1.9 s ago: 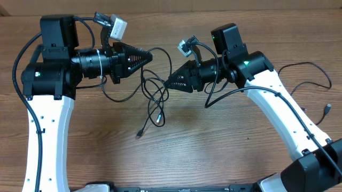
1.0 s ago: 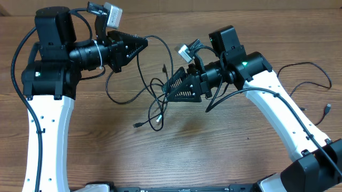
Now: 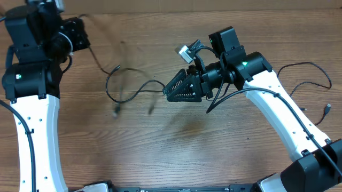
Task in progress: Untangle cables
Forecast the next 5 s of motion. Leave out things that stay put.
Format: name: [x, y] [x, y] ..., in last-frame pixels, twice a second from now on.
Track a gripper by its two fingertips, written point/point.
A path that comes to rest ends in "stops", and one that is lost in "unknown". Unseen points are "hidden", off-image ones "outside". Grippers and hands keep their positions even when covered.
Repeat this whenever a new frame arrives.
thin black cable: [111, 60] [134, 48] [157, 61] [161, 66] [169, 45] [169, 40] [179, 44] [193, 47] [177, 54] [173, 85] [189, 98]
black cable with silver plug: [131, 89] [122, 84] [135, 92] stops
robot's left gripper: [82, 23]/[82, 23] [132, 17]/[132, 17] [144, 27]/[144, 27] [163, 30]/[163, 30] outside [158, 4]/[158, 4] [182, 10]/[182, 10] [186, 11]/[186, 11] [179, 23]/[179, 23] [187, 58]/[187, 58] [212, 75]/[223, 80]
robot's right gripper: [170, 99]/[165, 93] [165, 92]/[167, 84] [171, 80]/[183, 73] [172, 80]/[185, 72] [164, 84]/[174, 73] [172, 71]/[188, 64] [168, 69]/[186, 60] [179, 45]/[202, 37] [176, 63]/[195, 56] [209, 77]/[229, 77] [230, 76]/[255, 82]

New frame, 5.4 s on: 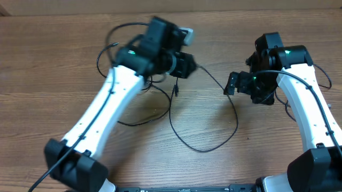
robot's left gripper: [183, 64]/[194, 66] [141, 71]/[156, 71] [139, 75]/[154, 75] [119, 80]/[140, 78] [102, 84]/[123, 80] [104, 84]/[124, 80] stops
robot's right gripper: [226, 94]/[251, 101] [222, 105]/[247, 115] [211, 91]/[233, 94] [196, 85]/[220, 84] [183, 54]/[207, 54] [171, 64]/[191, 68] [170, 64]/[188, 72] [170, 64]/[184, 72] [169, 62]/[180, 72] [171, 60]/[181, 71] [174, 63]/[182, 71]

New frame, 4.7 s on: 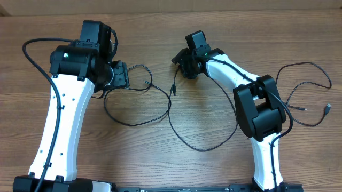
thin black cable: [201, 107] [201, 107] [201, 107] [201, 107] [209, 109] [229, 111] [231, 110] [233, 109] [235, 108] stops
robot's right gripper: [174, 62]/[182, 71] [173, 63]/[181, 71] [175, 68]/[179, 72] [178, 74]/[178, 75] [226, 67]/[226, 67] outside [335, 57]/[341, 63] [254, 72]/[271, 77] [238, 96]/[258, 101] [193, 136]/[216, 128] [191, 143]/[207, 128]

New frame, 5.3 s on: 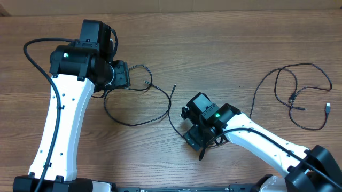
thin black cable: [235, 107] [235, 106] [235, 105] [240, 98] [260, 91] [278, 95] [280, 94] [281, 93] stops
robot's left gripper: [108, 84]/[127, 80] [108, 84]/[127, 80] [108, 84]/[127, 80] [108, 84]/[127, 80] [108, 84]/[127, 80] [108, 84]/[127, 80] [102, 87]/[122, 83] [87, 89]/[113, 84] [101, 79]/[128, 82] [114, 84]/[136, 87] [126, 89]/[143, 89]
robot's right gripper: [189, 143]/[205, 127] [190, 147]/[203, 134] [197, 139]/[198, 138] [204, 120]/[204, 120] [277, 60]/[277, 60] [336, 65]/[338, 67] [279, 57]/[292, 66] [199, 84]/[215, 86] [164, 106]/[182, 110] [156, 111]/[169, 117] [165, 113]/[165, 113]

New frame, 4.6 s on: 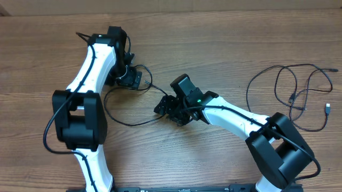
black cable with silver plug: [134, 91] [134, 92] [134, 94] [144, 94] [156, 95] [166, 99] [169, 101] [168, 102] [166, 102] [162, 102] [158, 102]
robot's left gripper: [116, 86]/[137, 89] [127, 90]/[143, 90] [131, 92]/[139, 92] [127, 98]/[138, 98] [159, 107]/[160, 107] [184, 101]/[184, 101] [191, 103]/[193, 104] [179, 87]/[187, 91] [132, 65]/[143, 67] [129, 67]/[139, 68] [128, 68]/[139, 69]
robot's right gripper: [157, 111]/[170, 117] [165, 113]/[165, 113] [166, 113]/[166, 113] [187, 104]/[187, 104] [200, 97]/[200, 97] [194, 98]/[195, 99] [192, 98]/[195, 99] [189, 97]/[198, 100] [182, 92]/[191, 97] [176, 100]/[186, 105] [179, 102]/[182, 105]

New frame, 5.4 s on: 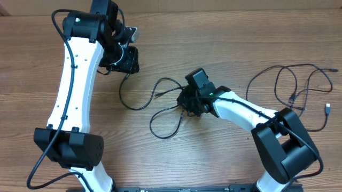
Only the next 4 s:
black cable with silver plug: [156, 102] [158, 102] [222, 68] [296, 53] [316, 74] [314, 85] stops
robot's left gripper: [128, 69]/[138, 70] [128, 69]/[138, 70] [129, 69]/[138, 70] [129, 69]/[139, 70] [126, 67]/[136, 69] [123, 67]/[134, 68] [101, 76]/[119, 74] [94, 93]/[112, 91] [87, 109]/[107, 105]
robot's right gripper: [181, 103]/[181, 103] [185, 98]/[185, 98] [237, 46]/[237, 46] [321, 41]/[321, 41] outside [318, 52]/outside [258, 52]/[284, 60] [235, 72]/[264, 78] [237, 89]/[265, 96]

